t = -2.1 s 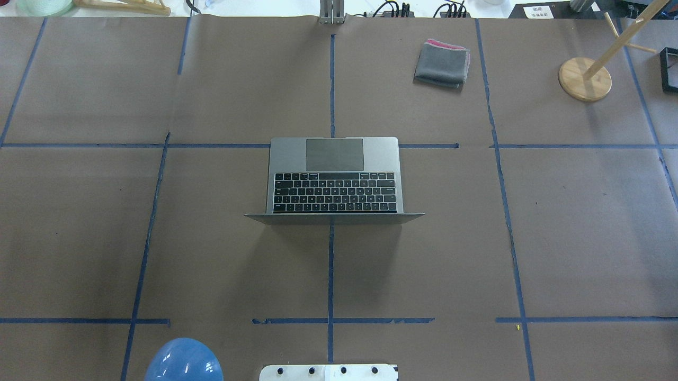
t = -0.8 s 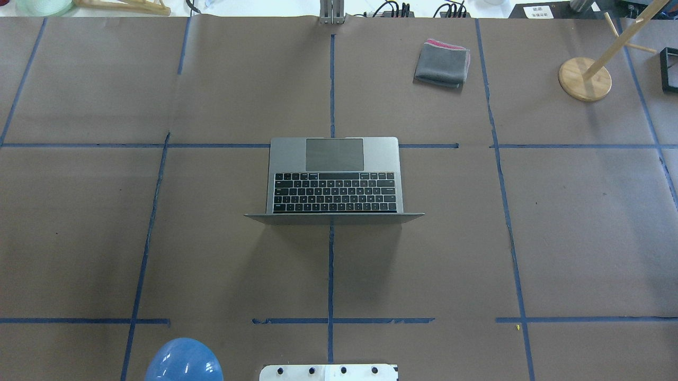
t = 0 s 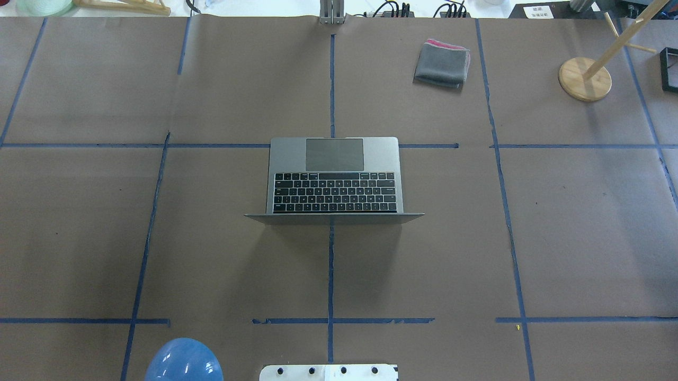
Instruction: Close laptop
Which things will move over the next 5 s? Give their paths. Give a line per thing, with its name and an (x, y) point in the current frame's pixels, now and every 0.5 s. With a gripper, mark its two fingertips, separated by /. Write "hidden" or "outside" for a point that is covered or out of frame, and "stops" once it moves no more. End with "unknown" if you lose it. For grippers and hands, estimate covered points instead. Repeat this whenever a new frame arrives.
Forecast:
robot's left gripper: outside outside (50, 128)/(93, 113) (166, 148)/(183, 141) (249, 206)/(249, 206) (285, 256)/(285, 256) (297, 276)/(297, 276) (294, 264)/(295, 264) (287, 225)/(288, 225) (288, 187)/(289, 187) (294, 167)/(294, 167)
robot's right gripper: outside outside (659, 131)/outside (561, 172)/(567, 175) (480, 230)/(480, 230) (421, 271)/(421, 271) (397, 287)/(397, 287) (399, 269)/(399, 269) (393, 228)/(393, 228) (402, 193)/(402, 193) (392, 165)/(392, 165)

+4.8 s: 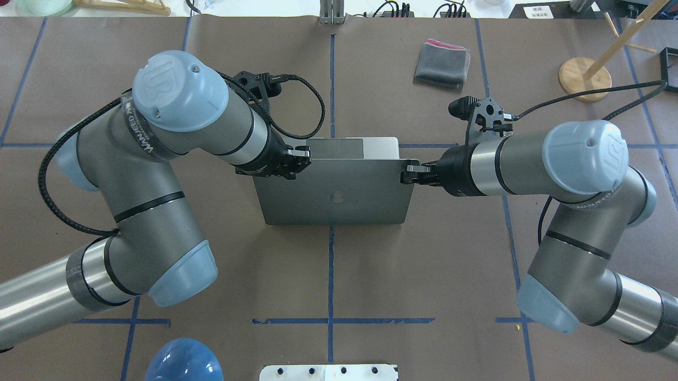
robot's left gripper: (291, 174)/(292, 174) (292, 161)/(292, 161) (289, 155)/(289, 155) (291, 150)/(291, 150) (288, 151)/(289, 150) (288, 148)/(288, 148) (263, 133)/(283, 129) (172, 116)/(212, 110) (0, 113)/(48, 120) outside outside
robot's right gripper: (402, 178)/(402, 178) (385, 155)/(385, 155) (378, 141)/(378, 141) (375, 138)/(375, 138) (381, 127)/(381, 127) (385, 120)/(385, 120) (397, 105)/(414, 111) (464, 106)/(506, 114) (606, 131)/(652, 122) outside outside

